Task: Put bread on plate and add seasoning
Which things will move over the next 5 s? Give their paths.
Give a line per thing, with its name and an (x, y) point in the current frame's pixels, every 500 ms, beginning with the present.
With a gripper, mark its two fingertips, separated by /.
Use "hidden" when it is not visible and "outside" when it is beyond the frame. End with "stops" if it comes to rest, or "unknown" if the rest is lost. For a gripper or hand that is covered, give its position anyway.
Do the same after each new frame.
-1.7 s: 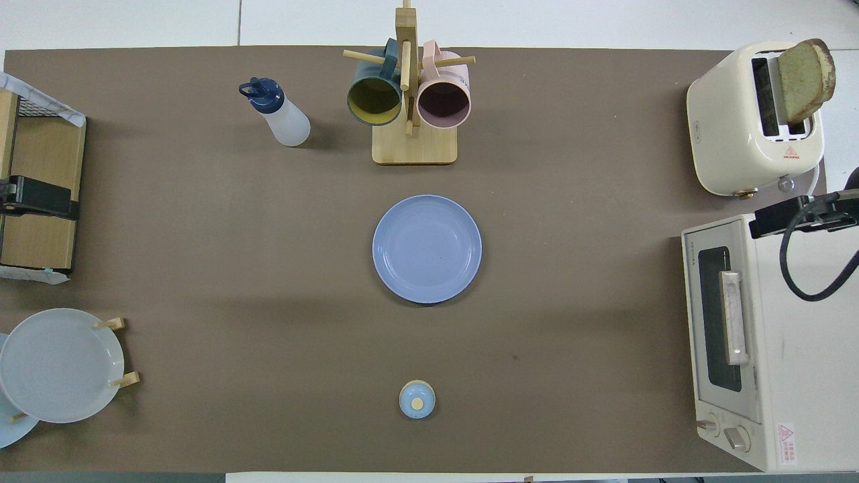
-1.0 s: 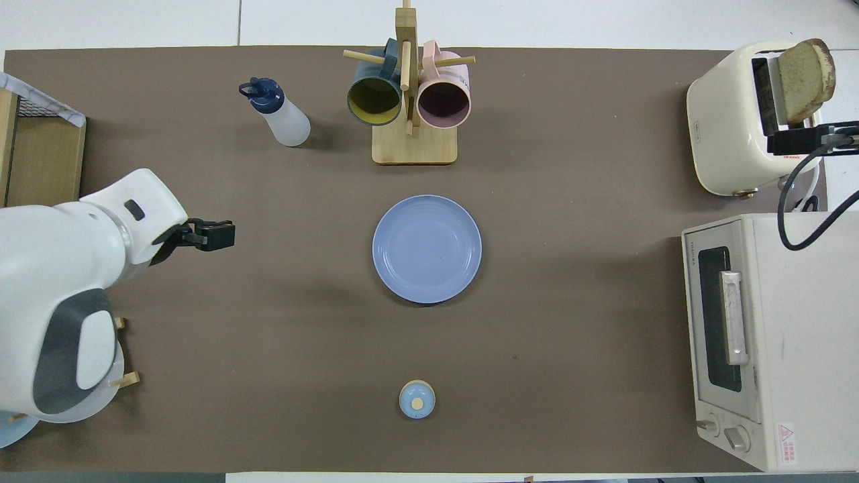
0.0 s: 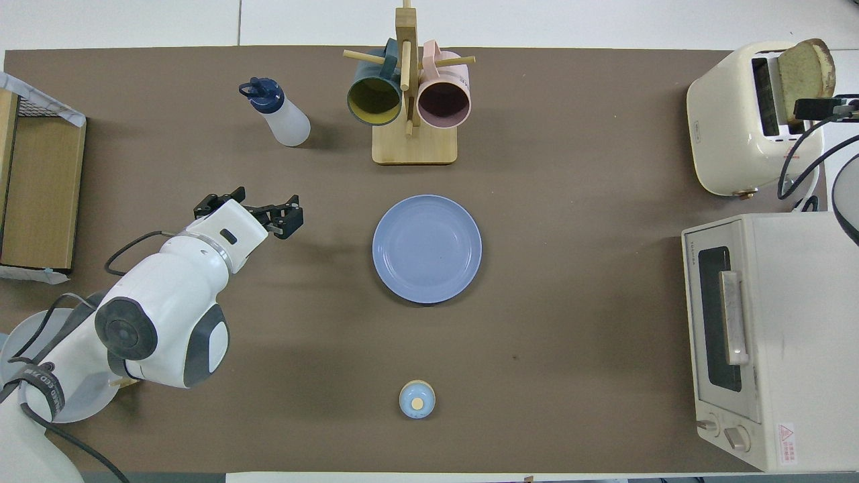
slice of bread: (805, 82) (805, 82) (805, 82) (805, 82) (811, 85) (780, 129) (694, 153) (588, 187) (498, 207) (428, 215) (424, 230)
squeeze bottle with blue cap: (278, 114) (278, 114) (278, 114) (278, 114) (278, 114) (278, 114) (277, 111) (249, 89) (223, 91) (201, 129) (198, 206)
robot's left gripper: (293, 196)/(243, 189) (292, 169)/(245, 167) (296, 149)/(248, 148) (303, 129)/(255, 128) (309, 118)/(262, 117) (309, 119)/(263, 117) (298, 118)/(271, 117) (269, 102)/(245, 102) (243, 106)/(217, 99) (214, 152)/(190, 134) (198, 235)/(185, 208)
robot's right gripper: outside/(801, 104) (851, 91)/(787, 94) (836, 88)/(800, 90) (822, 89)/(812, 89) (831, 94)/(826, 95) (824, 126)/(818, 127) (716, 145)/(711, 146) (609, 180)/(604, 180) (529, 202)/(524, 201) (438, 216)/(434, 214) (433, 235)/(429, 234)

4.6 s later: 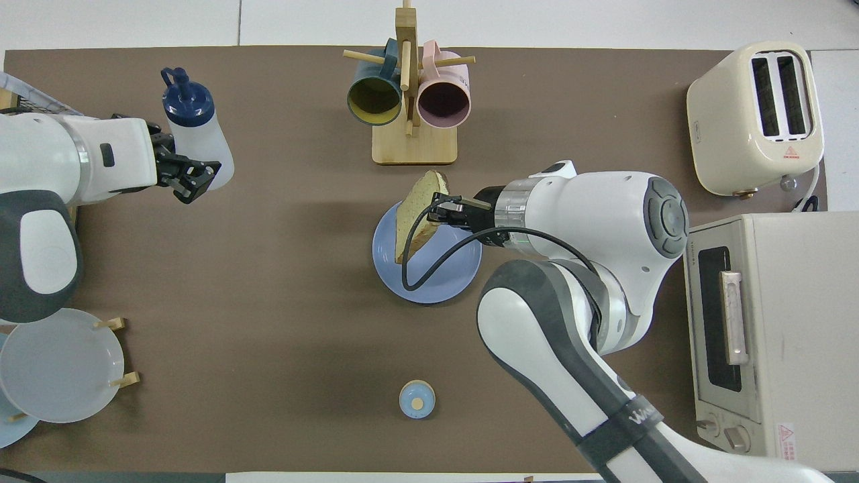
slice of bread: (420, 216) (423, 233) (420, 248) (428, 251) (434, 251) (434, 251) (434, 251) (434, 251) (434, 251) hidden hidden
squeeze bottle with blue cap: (199, 134) (199, 212) (214, 248) (232, 258) (235, 261) (247, 267) (268, 273) (276, 276) (279, 277) stops
robot's left gripper: (213, 164)/(190, 145) (197, 241)/(186, 214) (213, 269)/(209, 240) (223, 278)/(219, 249) (224, 280)/(221, 251) (237, 285)/(234, 255) (260, 293)/(257, 263) (263, 294)/(260, 264) (268, 296)/(265, 266) stops
robot's right gripper: (434, 216)/(430, 215) (429, 239)/(426, 239) (445, 255)/(442, 254) (460, 258)/(435, 250) (479, 230)/(440, 214) (454, 199)/(415, 177) (403, 233)/(358, 204) (393, 259)/(334, 252) (358, 215)/(298, 200) (337, 238)/(288, 225) (330, 247)/(299, 240)

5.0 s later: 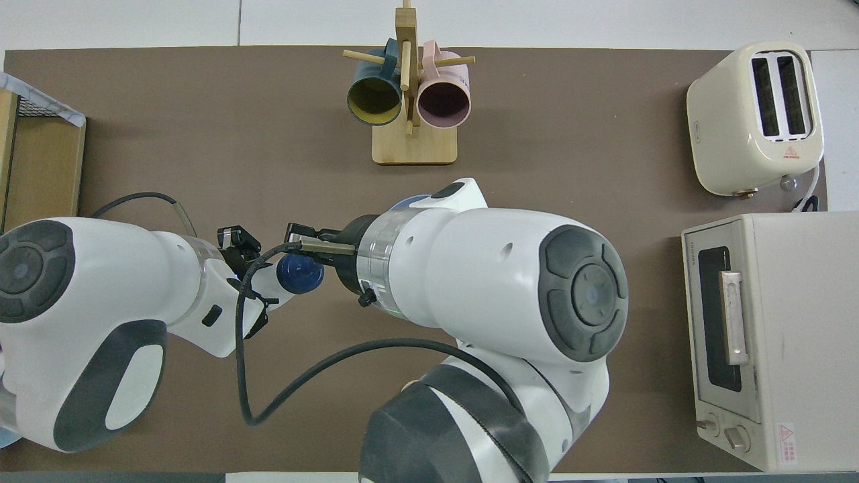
squeeze bottle with blue cap: (283, 280) (283, 280) (283, 280) (283, 280) (283, 280) (282, 280) (282, 277) (285, 277) (285, 277) (282, 269) (315, 251)
robot's left gripper: (271, 297)/(268, 267) (271, 297)/(268, 267) (271, 297)/(267, 267) (271, 297)/(267, 267) (271, 297)/(267, 267) (270, 297)/(267, 267) (271, 292)/(267, 262) (274, 294)/(270, 263) (272, 295)/(268, 265) (263, 289)/(258, 259) (283, 269)/(277, 239)
robot's right gripper: (330, 247)/(299, 240) (331, 245)/(305, 240) (333, 251)/(307, 246) (330, 253)/(307, 249) (322, 258)/(304, 255) (320, 257)/(308, 254) (321, 242)/(313, 240) (339, 207)/(336, 206) (417, 197)/(374, 178) (568, 163)/(516, 142) (686, 152)/(624, 147)

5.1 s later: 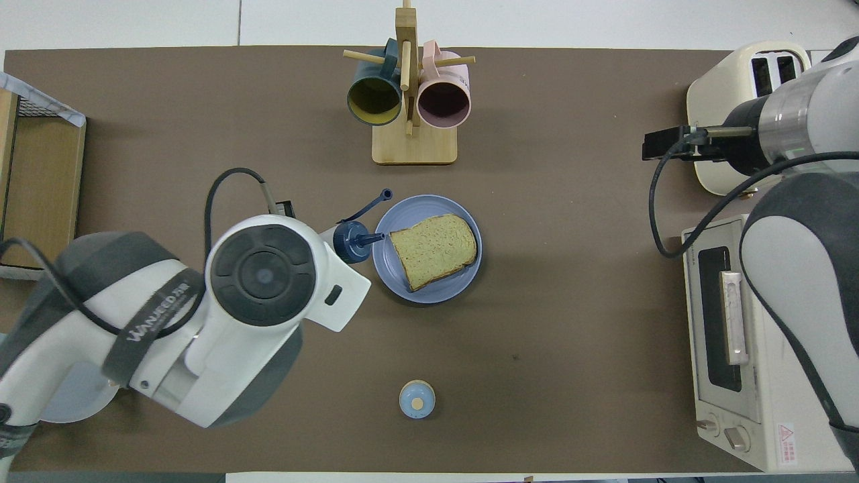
squeeze bottle with blue cap: (327, 246) (349, 250) (353, 248) (346, 241) (337, 236) (336, 231) (343, 227) (344, 216) (342, 203) (358, 213) (357, 220)
robot's left gripper: (297, 267)/(291, 238) (313, 268)/(310, 239) (333, 260)/(333, 233) (324, 253)/(328, 226) (319, 253)/(326, 228) (314, 243)/(325, 217) (316, 233)/(330, 208) (337, 226)/(352, 203) (307, 199)/(322, 176) (355, 226)/(373, 205) (331, 213)/(347, 191)
robot's right gripper: (713, 152)/(648, 151) (771, 168)/(703, 170) (805, 196)/(736, 201) (810, 203)/(741, 208) (812, 198)/(743, 203) (812, 199)/(743, 203) (820, 199)/(751, 201) (817, 192)/(746, 196) stops

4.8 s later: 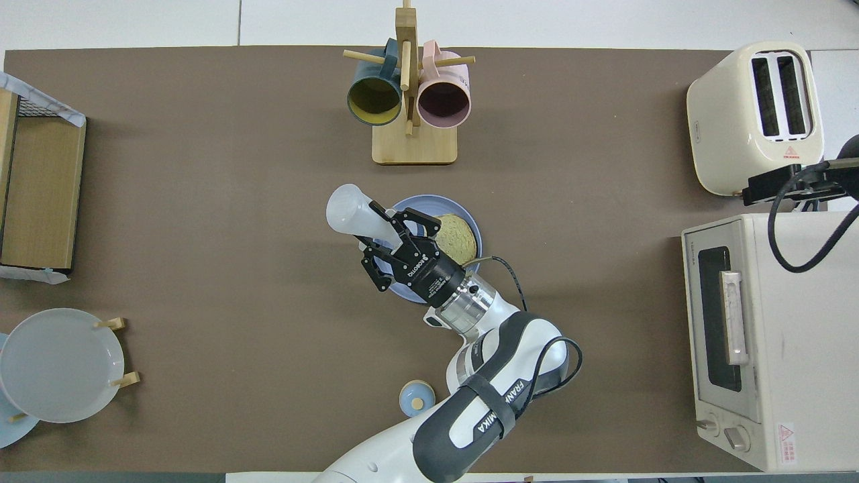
squeeze bottle with blue cap: (366, 221) (346, 219) (319, 213) (275, 182) (253, 145) (236, 112) (244, 107) (258, 113) (267, 123) stops
robot's left gripper: (349, 224)/(367, 202) (317, 213)/(331, 189) (300, 225)/(308, 198) (245, 209)/(235, 179) (220, 163)/(196, 138) (243, 135)/(214, 123) (266, 121)/(239, 116) (282, 126)/(258, 121) (285, 132)/(262, 128) (285, 134)/(263, 129) (290, 139)/(243, 129)

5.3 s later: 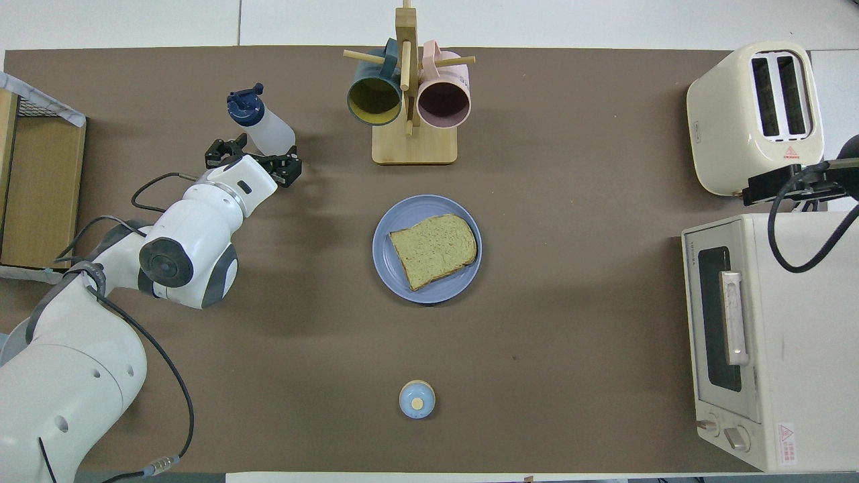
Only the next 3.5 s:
robot's left gripper: (290, 147)/(245, 136) (298, 178)/(250, 163) (308, 188)/(252, 175) (192, 202)/(127, 188) (121, 213)/(52, 197) (95, 212)/(25, 199) (76, 224)/(0, 217) (75, 223)/outside

